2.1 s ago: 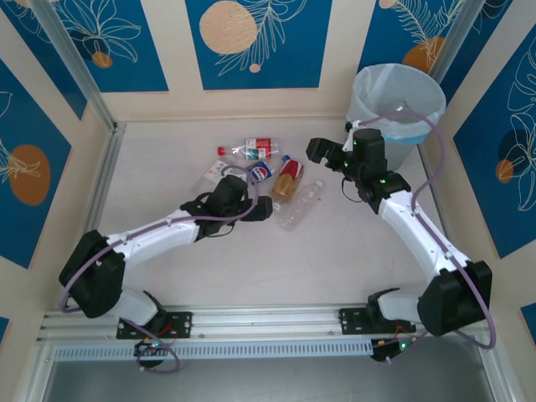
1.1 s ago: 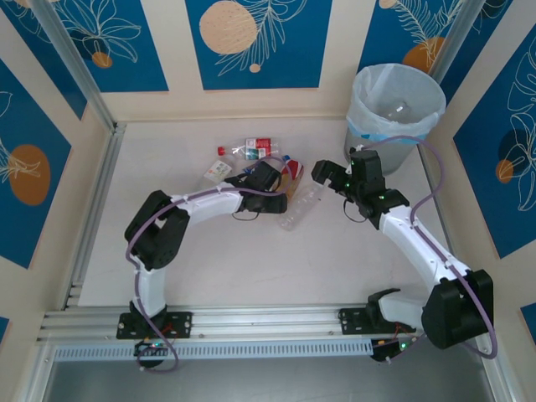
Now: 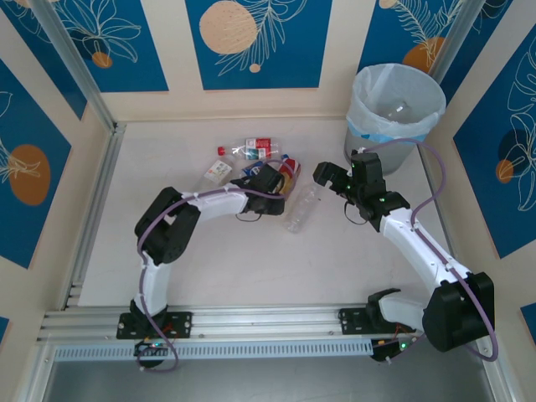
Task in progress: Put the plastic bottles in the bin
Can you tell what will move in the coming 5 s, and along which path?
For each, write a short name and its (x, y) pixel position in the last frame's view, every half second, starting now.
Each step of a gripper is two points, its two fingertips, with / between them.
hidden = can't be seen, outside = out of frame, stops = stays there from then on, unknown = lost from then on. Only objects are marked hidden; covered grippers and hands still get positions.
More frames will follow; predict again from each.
gold and red labelled bottle: (286, 181) (285, 179) (283, 175) (283, 169) (283, 168) (284, 168) (287, 168) (290, 168) (297, 164) (316, 151) (364, 121)
robot's left gripper: (272, 207)/(280, 208) (272, 206)/(279, 207) (271, 204)/(277, 205) (271, 198)/(277, 201) (273, 198)/(279, 201) (273, 198)/(279, 200) (272, 198)/(278, 201) (272, 196)/(285, 202) (269, 190)/(290, 202) (252, 189)/(276, 198) (249, 190)/(274, 197)
robot's right gripper: (321, 171)/(346, 182) (314, 173)/(338, 185) (293, 163)/(311, 175) (287, 162)/(305, 173) (278, 156)/(298, 166) (281, 153)/(296, 159) (282, 153)/(295, 158) (288, 152)/(301, 157) (291, 152)/(304, 157) (314, 136)/(330, 140) (369, 101)/(382, 110)

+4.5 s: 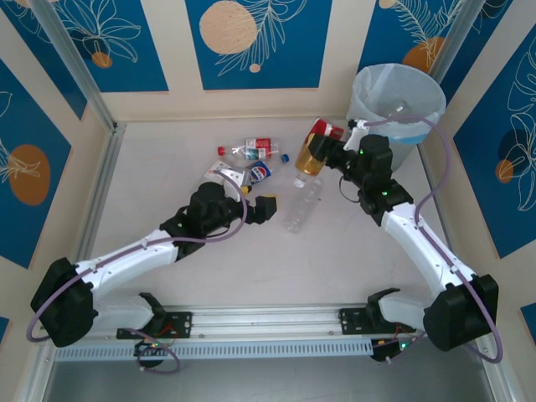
gold and red labelled bottle: (316, 151) (364, 121) (395, 98) (399, 85) (397, 78) (385, 92) (378, 115) hidden (378, 115) stops
robot's left gripper: (252, 189)/(276, 198) (249, 190)/(274, 197) (250, 191)/(274, 197) (250, 191)/(274, 197) (250, 192)/(274, 198) (250, 193)/(274, 199) (247, 195)/(272, 200) (239, 196)/(266, 198) (226, 203)/(253, 201) (223, 205)/(250, 203) (222, 208)/(249, 206)
robot's right gripper: (314, 137)/(329, 141) (368, 102)/(382, 110) (411, 80)/(416, 95) (418, 66)/(424, 83) (403, 65)/(415, 78) (389, 65)/(411, 77) (376, 62)/(407, 74) (343, 81)/(375, 89) (297, 161)/(326, 167) (299, 199)/(326, 208) (291, 207)/(318, 217)

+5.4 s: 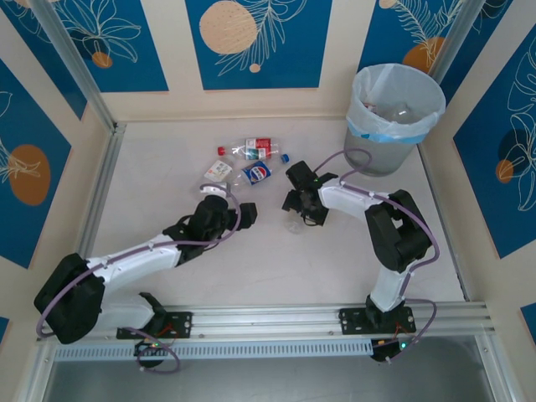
clear unlabelled bottle: (303, 205) (305, 197) (307, 189) (326, 163) (358, 125) (390, 87) (402, 67) (401, 58) (396, 72) (391, 92) (385, 112)
robot's left gripper: (223, 207)/(250, 206) (226, 206)/(253, 204) (226, 206)/(253, 205) (246, 198)/(270, 204) (248, 195)/(272, 201) (248, 196)/(273, 201) (247, 198)/(272, 202) (247, 199)/(272, 202) (248, 200)/(273, 202) (227, 195)/(255, 195) (215, 200)/(242, 194)
robot's right gripper: (292, 208)/(314, 217) (295, 211)/(309, 216) (295, 202)/(308, 206) (299, 175)/(312, 178) (315, 141)/(327, 145) (370, 94)/(383, 100) (383, 69)/(397, 74) (382, 65)/(400, 66) (386, 72)/(415, 75) (387, 62)/(422, 70) (351, 109)/(380, 114)

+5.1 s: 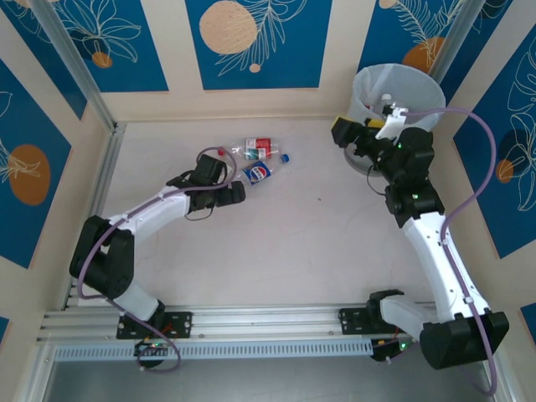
clear bottle with white label: (215, 175) (215, 175) (215, 175) (215, 175) (213, 177) (211, 178) (218, 176) (234, 171) (251, 175) (261, 177) (262, 177)
robot's left gripper: (211, 200)/(238, 194) (184, 184)/(213, 185) (186, 186)/(212, 192) (190, 188)/(214, 196) (194, 191)/(211, 198) (193, 195)/(210, 200) (196, 197)/(213, 201) (216, 193)/(233, 200) (234, 193)/(249, 203) (241, 194)/(255, 205) (241, 194)/(256, 205)
robot's right gripper: (339, 117)/(366, 120) (313, 151)/(337, 153) (316, 151)/(341, 154) (317, 150)/(342, 153) (317, 151)/(342, 154) (315, 150)/(339, 155) (309, 152)/(330, 161) (279, 159)/(299, 166) (261, 151)/(281, 157) (260, 157)/(278, 163) (261, 160)/(273, 163)

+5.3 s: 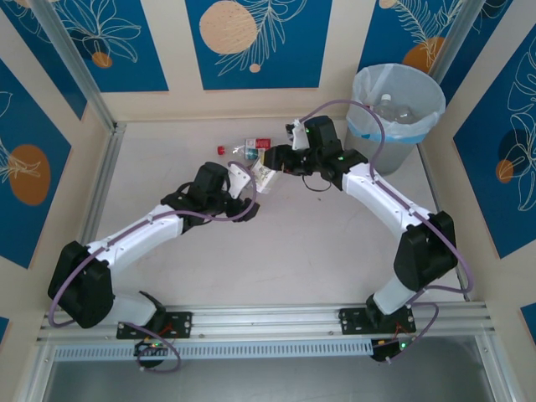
clear bottle with white label: (262, 177) (264, 174) (267, 170) (304, 127) (365, 91) (401, 82) (401, 86) stops
robot's left gripper: (243, 195)/(257, 206) (243, 192)/(262, 207) (242, 180)/(263, 199) (229, 180)/(254, 193) (223, 181)/(249, 189) (223, 182)/(249, 190) (221, 183)/(248, 190) (222, 186)/(249, 193) (223, 184)/(251, 190) (222, 188)/(250, 192) (221, 190)/(250, 193)
robot's right gripper: (263, 161)/(273, 163) (265, 160)/(275, 161) (272, 152)/(282, 154) (310, 114)/(322, 115) (377, 81)/(390, 87) (417, 74)/(430, 82) (403, 78)/(418, 83) (391, 75)/(416, 81) (391, 75)/(423, 86) (386, 80)/(416, 92) (361, 79)/(386, 88)

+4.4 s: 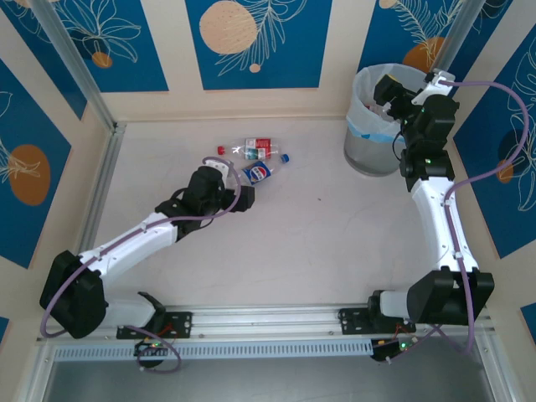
clear bottle with white label: (401, 89) (401, 89) (401, 90) (401, 91) (402, 93) (403, 95) (394, 107) (393, 113) stops
robot's left gripper: (222, 188)/(250, 191) (221, 190)/(250, 192) (222, 191)/(250, 193) (223, 190)/(252, 192) (224, 191)/(252, 193) (228, 193)/(255, 196) (227, 194)/(255, 196) (226, 192)/(254, 193) (225, 182)/(251, 185) (228, 175)/(250, 190) (229, 175)/(246, 190)
robot's right gripper: (389, 77)/(420, 90) (363, 81)/(388, 91) (364, 85)/(387, 98) (354, 81)/(383, 84) (404, 89)/(417, 97) (421, 81)/(429, 92) (408, 78)/(420, 97) (426, 80)/(448, 104) (359, 101)/(385, 114) (329, 135)/(355, 145) (333, 137)/(359, 146)

